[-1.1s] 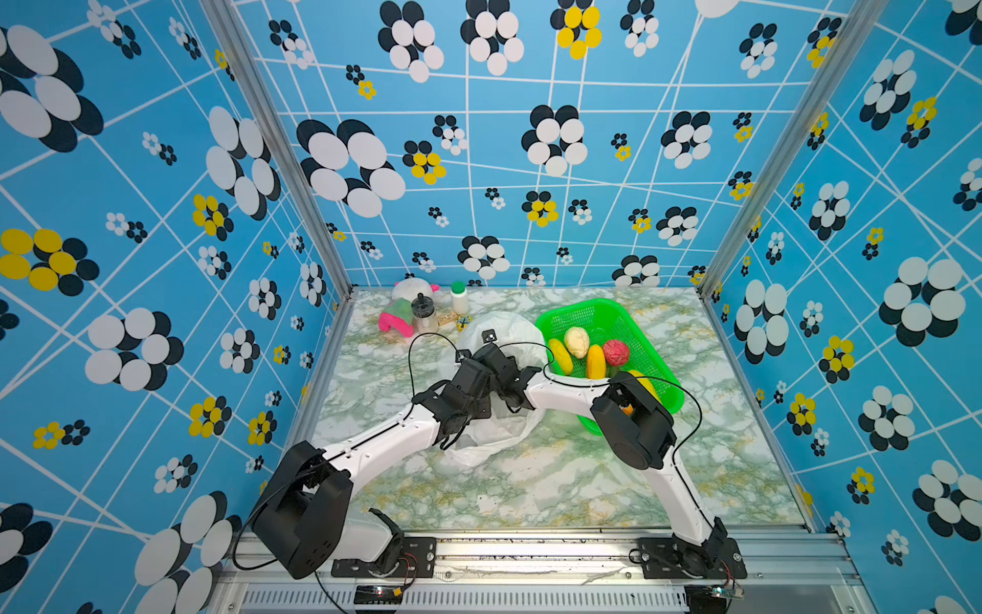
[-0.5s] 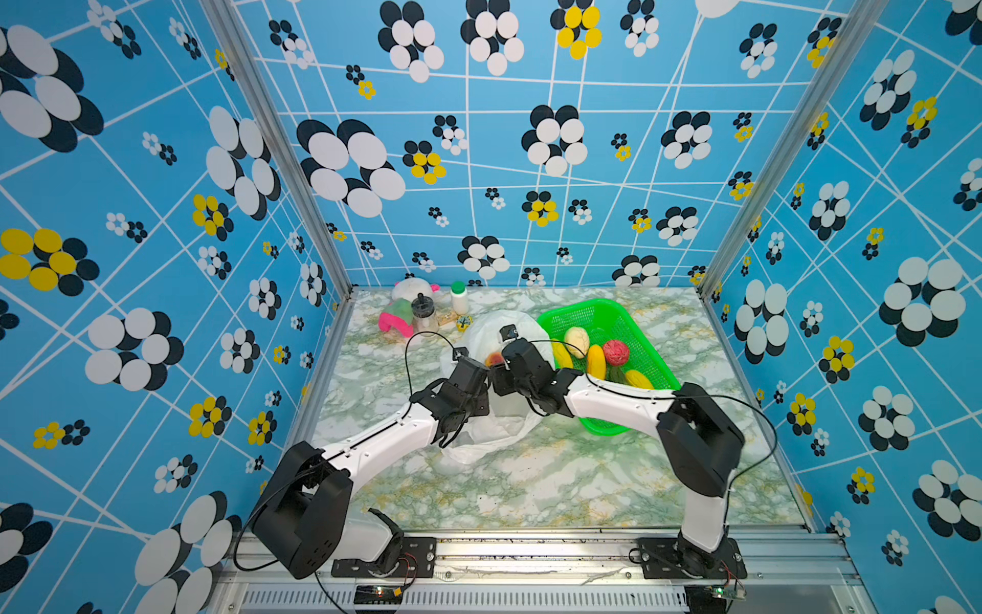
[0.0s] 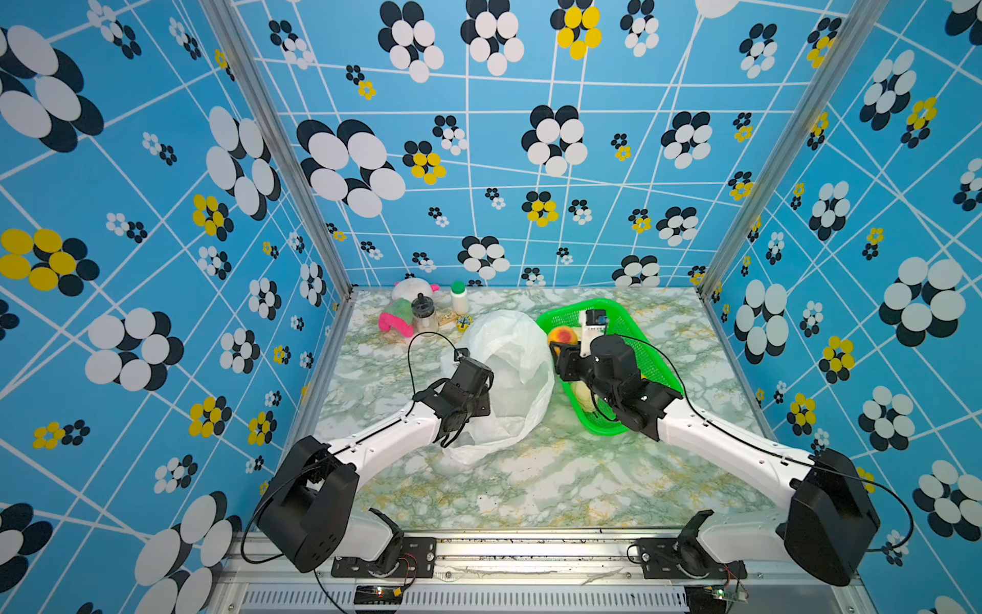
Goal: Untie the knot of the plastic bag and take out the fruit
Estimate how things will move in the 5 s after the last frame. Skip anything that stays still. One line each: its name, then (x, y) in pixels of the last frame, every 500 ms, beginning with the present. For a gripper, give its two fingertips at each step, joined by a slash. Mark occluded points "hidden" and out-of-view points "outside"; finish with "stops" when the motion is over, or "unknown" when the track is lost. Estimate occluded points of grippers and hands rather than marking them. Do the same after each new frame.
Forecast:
white plastic bag: (502, 385) (502, 385) (502, 385) (451, 376) (415, 392) (424, 382) (451, 361) (477, 339) (469, 338) (460, 338) (460, 338)
red and yellow peach: (563, 338) hidden hidden (614, 361) stops
robot's left gripper: (474, 392)/(474, 392) (474, 392)/(474, 392) (467, 392)/(477, 392) (414, 355)/(453, 342) (357, 379)/(391, 358) (420, 342)/(458, 339) (496, 309)/(533, 312) (423, 293)/(463, 285) (349, 398)/(385, 380) (374, 373)/(412, 366) (381, 366)/(418, 363)
robot's right gripper: (551, 345)/(570, 344) (600, 360)/(618, 366) (597, 352)/(626, 361) (621, 318)/(659, 334) (674, 336)/(716, 351) (660, 352)/(701, 361) (665, 350)/(706, 360) (659, 354)/(699, 363) (655, 357)/(694, 366) (654, 356)/(692, 365) (647, 356)/(685, 361)

